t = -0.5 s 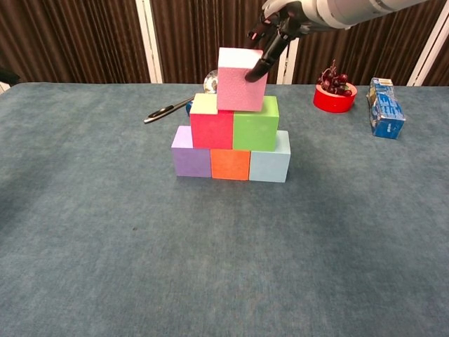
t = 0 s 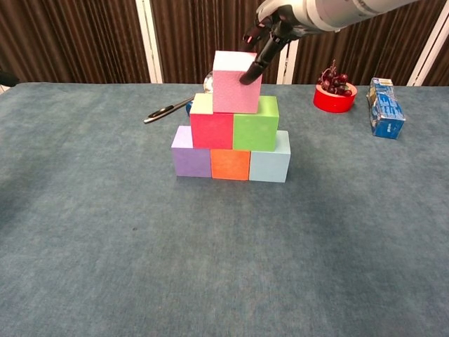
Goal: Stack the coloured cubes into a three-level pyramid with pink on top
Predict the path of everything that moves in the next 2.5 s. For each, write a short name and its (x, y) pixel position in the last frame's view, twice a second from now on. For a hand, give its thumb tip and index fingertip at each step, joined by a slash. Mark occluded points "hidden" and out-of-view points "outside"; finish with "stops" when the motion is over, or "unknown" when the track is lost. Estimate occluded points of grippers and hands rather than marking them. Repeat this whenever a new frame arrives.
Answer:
right robot hand: (243, 81)/(243, 58) (243, 79)/(244, 57) (241, 81)/(242, 58) (240, 84)/(241, 59) (242, 85)/(239, 51) (295, 71)/(285, 26)

